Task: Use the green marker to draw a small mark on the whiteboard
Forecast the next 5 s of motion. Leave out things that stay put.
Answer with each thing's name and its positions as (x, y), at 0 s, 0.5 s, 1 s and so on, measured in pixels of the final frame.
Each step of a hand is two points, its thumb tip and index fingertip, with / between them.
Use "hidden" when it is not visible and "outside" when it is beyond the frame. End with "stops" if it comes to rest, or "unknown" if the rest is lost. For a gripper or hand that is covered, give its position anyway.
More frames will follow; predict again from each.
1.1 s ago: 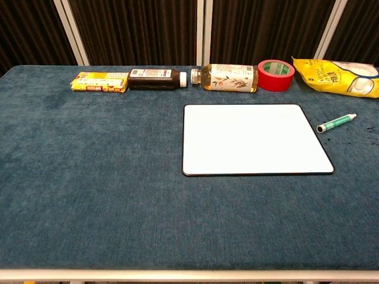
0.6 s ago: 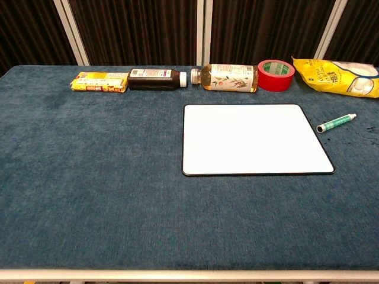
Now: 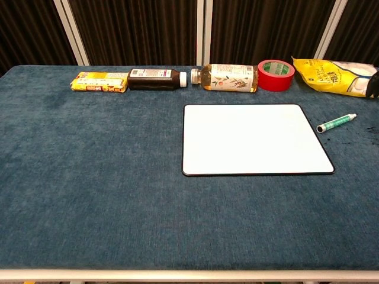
green and white marker: (336, 123) (336, 123) (337, 123) (337, 122) (334, 112) (309, 88) (266, 79) (241, 96) (230, 107) (230, 105) (237, 106)
five-fingered robot hand: (378, 117)/(368, 96) (345, 129)/(331, 115) (334, 131)/(325, 121) (330, 132)/(325, 122) (326, 120)/(322, 110) (305, 87)/(305, 76) (267, 70)/(271, 60) (241, 86)/(246, 78) (229, 97)/(233, 89) (229, 95)/(233, 86) (235, 97)/(240, 87)

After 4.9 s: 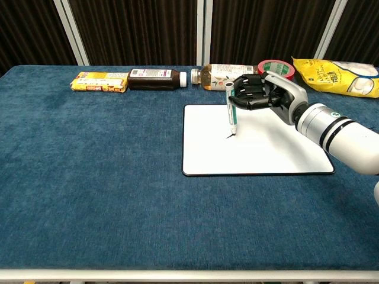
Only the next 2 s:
green and white marker: (232, 108) (258, 96) (310, 102) (356, 127) (357, 133)
five-fingered robot hand: (230, 99)/(235, 90) (256, 88)/(260, 78) (304, 105)/(303, 95) (349, 135)/(344, 127) (373, 110)/(367, 93)

